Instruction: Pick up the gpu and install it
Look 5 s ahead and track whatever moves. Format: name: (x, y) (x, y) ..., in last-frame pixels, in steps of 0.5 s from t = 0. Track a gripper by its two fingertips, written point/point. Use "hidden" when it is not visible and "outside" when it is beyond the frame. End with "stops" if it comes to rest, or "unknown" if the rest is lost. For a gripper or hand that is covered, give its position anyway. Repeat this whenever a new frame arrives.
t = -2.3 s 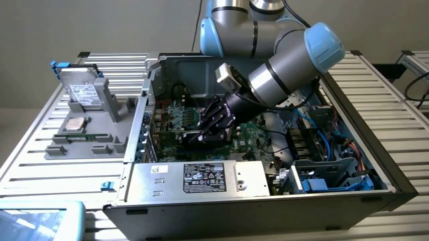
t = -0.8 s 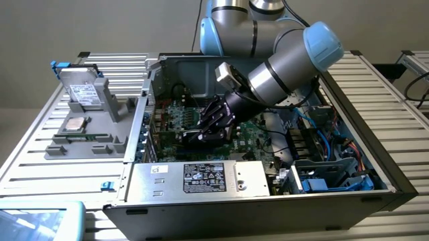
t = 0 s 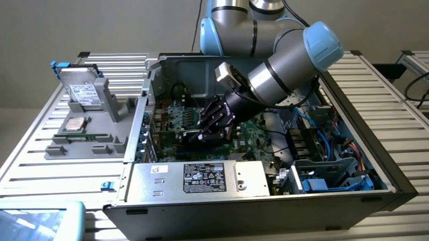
green graphics card with black cooler: (188, 139) (188, 139) (188, 139) (188, 139) (188, 138) (188, 138) (189, 137) (193, 134) (200, 131) (203, 130) (204, 130)
gripper: (193, 136)/(194, 142) (193, 136)/(194, 142) (193, 137)/(194, 143) (193, 136)/(194, 142) (193, 136)/(194, 142) (193, 136)/(194, 142) (194, 135)/(194, 141) (197, 133)/(198, 139) (204, 127)/(204, 134) (208, 126)/(209, 132) (207, 127)/(208, 133)

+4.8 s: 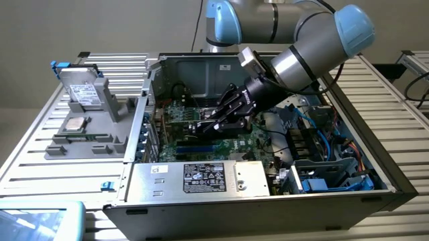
green graphics card with black cooler: (204, 129) (203, 130) (202, 132) (201, 133) (199, 134) (198, 135) (196, 135) stops
gripper: (207, 126)/(208, 133) (207, 127)/(208, 133) (206, 130)/(206, 136) (204, 131)/(204, 137) (201, 132)/(202, 138) stops

